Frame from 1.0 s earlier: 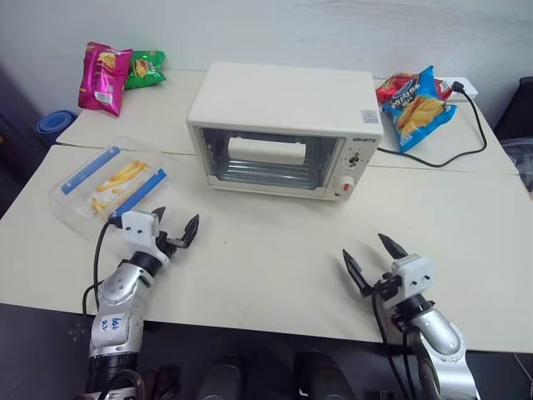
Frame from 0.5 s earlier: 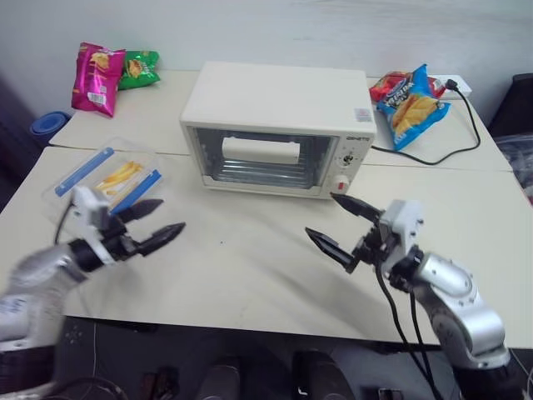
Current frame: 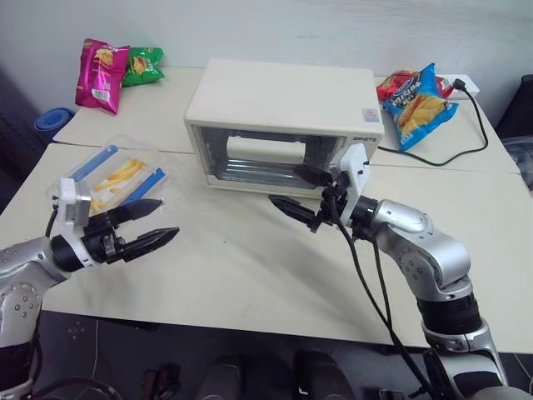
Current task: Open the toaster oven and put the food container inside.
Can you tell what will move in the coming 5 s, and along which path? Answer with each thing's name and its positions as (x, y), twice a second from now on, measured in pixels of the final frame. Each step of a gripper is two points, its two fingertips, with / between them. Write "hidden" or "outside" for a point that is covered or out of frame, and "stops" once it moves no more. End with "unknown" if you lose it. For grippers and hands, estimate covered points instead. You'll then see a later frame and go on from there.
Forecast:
glass toaster oven door with white handle: (263, 160) (263, 160) (261, 182) (260, 205) (258, 223) (258, 223) (257, 223) (250, 223) stops
clear food container with blue clips: (108, 187) (108, 187) (108, 187) (108, 187) (108, 187) (108, 187) (106, 188) (93, 192) (102, 205) (165, 211) (251, 200)
left gripper: (163, 202)/(180, 228) (165, 196)/(182, 223) (181, 200)/(193, 218) (198, 205)/(204, 214) (208, 212)/(210, 214) (83, 238)/(86, 241) (25, 231)/(29, 234) (54, 218)/(57, 222) (63, 211)/(68, 218) (125, 194)/(127, 197) (201, 182)/(206, 186)
right gripper: (292, 168)/(268, 196) (296, 159)/(270, 186) (314, 185)/(290, 214) (333, 211)/(310, 243) (350, 223)/(328, 259) (322, 197)/(301, 239) (307, 179)/(286, 227) (307, 180)/(285, 227) (308, 181)/(286, 228) (316, 192)/(295, 235) (330, 202)/(307, 243)

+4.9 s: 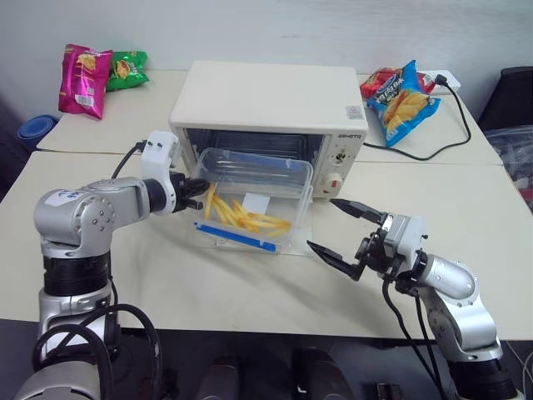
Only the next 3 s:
glass toaster oven door with white handle: (247, 223) (247, 223) (247, 223) (247, 223) (247, 223) (248, 214) (250, 174)
clear food container with blue clips: (251, 201) (254, 198) (259, 187) (255, 163) (253, 156) stops
left gripper: (207, 182)/(210, 185) (175, 184)/(188, 191) (213, 205)/(220, 209) (232, 197)/(235, 203) (200, 214)/(205, 237) (171, 225)/(174, 269) (156, 221)/(171, 259)
right gripper: (329, 200)/(306, 241) (332, 210)/(311, 249) (305, 219)/(297, 234) (291, 204)/(291, 207) (312, 216)/(311, 219) (323, 230)/(322, 235) (332, 207)/(327, 222)

